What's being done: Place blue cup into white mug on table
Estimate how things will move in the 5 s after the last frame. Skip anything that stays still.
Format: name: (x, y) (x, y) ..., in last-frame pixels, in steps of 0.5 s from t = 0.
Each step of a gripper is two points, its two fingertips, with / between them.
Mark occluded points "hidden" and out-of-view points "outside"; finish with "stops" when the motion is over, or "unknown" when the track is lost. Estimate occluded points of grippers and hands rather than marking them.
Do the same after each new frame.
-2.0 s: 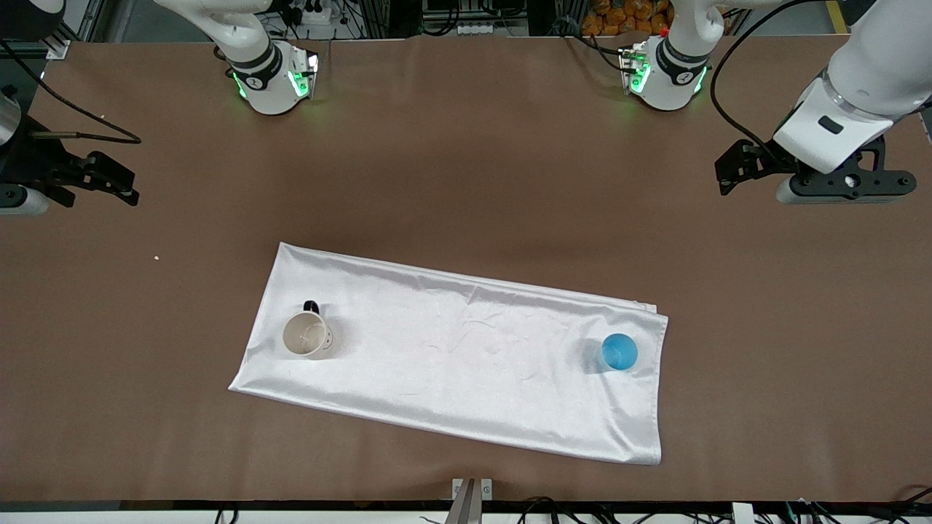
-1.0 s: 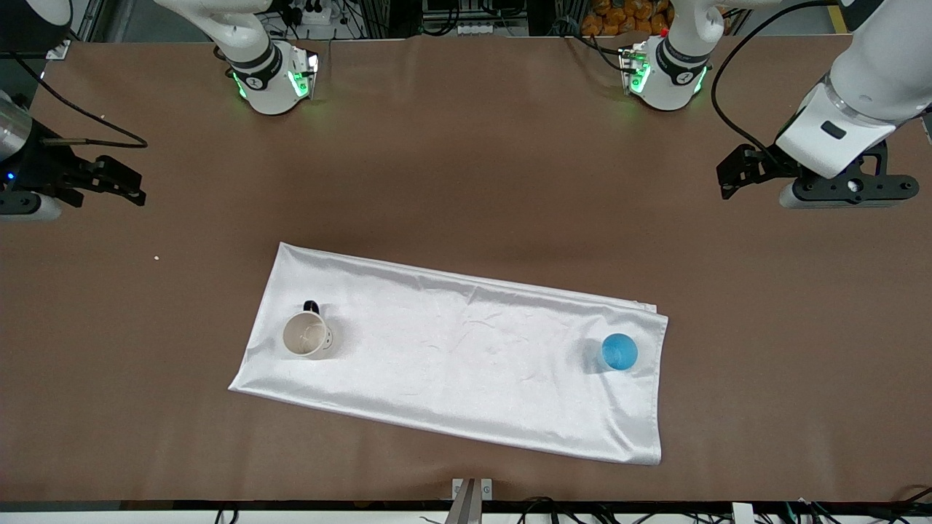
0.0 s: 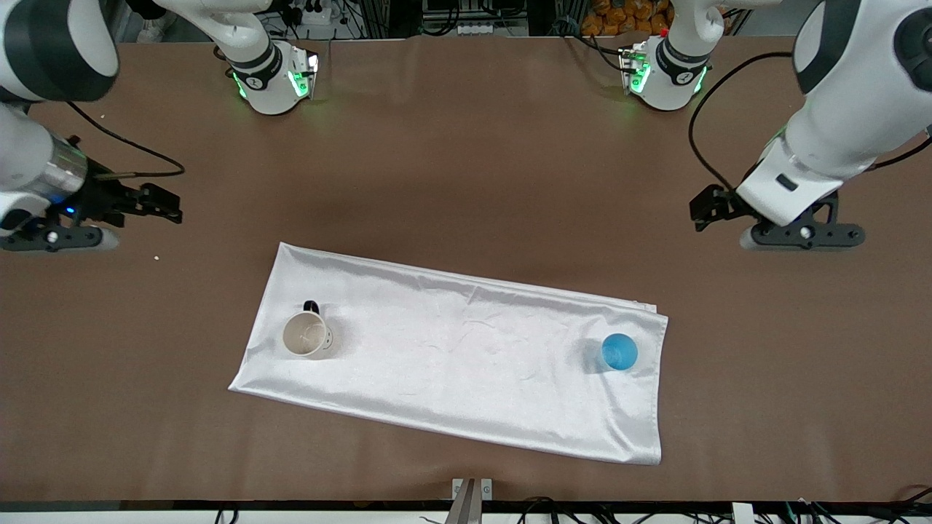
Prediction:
white mug: (307, 333) (307, 333) (307, 333) (307, 333) (307, 333) (307, 337) (307, 346) (312, 348) (336, 330) (388, 286) (443, 241)
robot's left gripper: (698, 228)/(756, 229) (643, 273)/(695, 278) (613, 309)/(661, 316) (593, 328)/(638, 337) (580, 342)/(622, 352) (575, 343)/(616, 353) (587, 349)/(603, 353) (597, 354)/(599, 354) (597, 355)/(599, 356) (606, 355)/(608, 356) (619, 340)/(621, 340)
robot's right gripper: (127, 222)/(179, 218) (234, 262)/(279, 251) (287, 280)/(327, 269) (298, 298)/(335, 287) (290, 312)/(328, 302) (287, 326)/(325, 316) (300, 330)/(320, 325) (312, 329)/(315, 328) (339, 307)/(342, 306) (384, 269)/(388, 269) (449, 216)/(452, 216)

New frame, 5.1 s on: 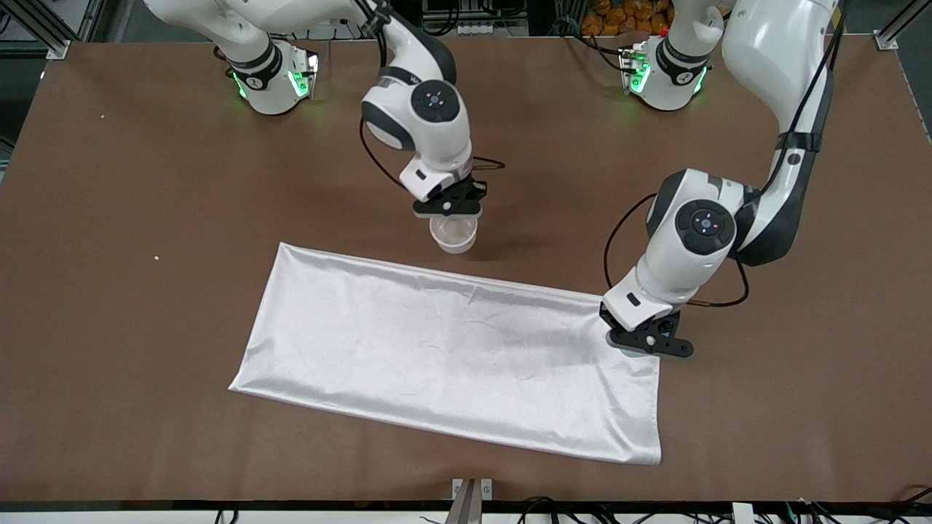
white mug: (454, 231) (462, 204) (475, 194) (477, 200) stops
blue cup: hidden (644, 309) (644, 293) (646, 292) (648, 293) (636, 288) (607, 277) (563, 247) (523, 217) (497, 194) (488, 187)
robot's left gripper: (621, 335)/(623, 336) (623, 307)/(626, 307) (627, 287)/(629, 288) (630, 287)/(632, 288) (629, 287)/(632, 287) (628, 287)/(630, 287) (590, 272)/(593, 273) (542, 239)/(544, 239) (501, 211)/(503, 211) (474, 189)/(476, 189) (468, 183)/(470, 184)
robot's right gripper: (456, 207)/(459, 207) (462, 183)/(465, 183) (476, 177)/(479, 178) (481, 184)/(484, 185) (473, 182)/(492, 185) (476, 173)/(512, 181) (456, 198)/(496, 205) (362, 267)/(405, 272) (293, 295)/(336, 296) (191, 278)/(241, 277) (144, 242)/(200, 242)

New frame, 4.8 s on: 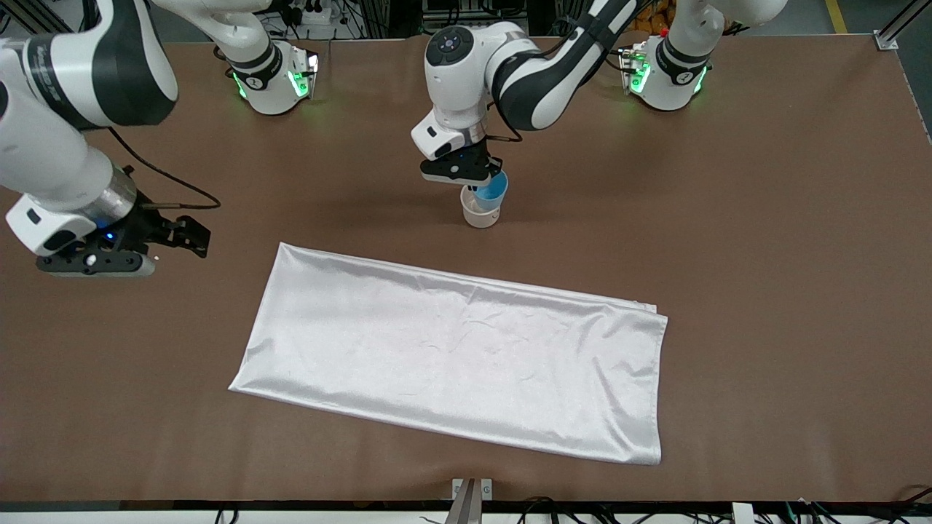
robot's left gripper: (471, 186)/(473, 187) (467, 181)/(468, 181) (462, 186)/(464, 186) (452, 192)/(473, 195) (446, 195)/(487, 199) (472, 194)/(520, 193) (514, 173)/(568, 170) (590, 184)/(648, 182) (661, 189)/(721, 193) (688, 196)/(748, 204) (701, 203)/(761, 211)
robot's right gripper: (148, 253)/(202, 253) (133, 230)/(191, 228) (97, 227)/(159, 221) (77, 227)/(141, 221) (80, 226)/(137, 221) (81, 219)/(135, 216) (83, 217)/(138, 215) (79, 217)/(136, 214) stops

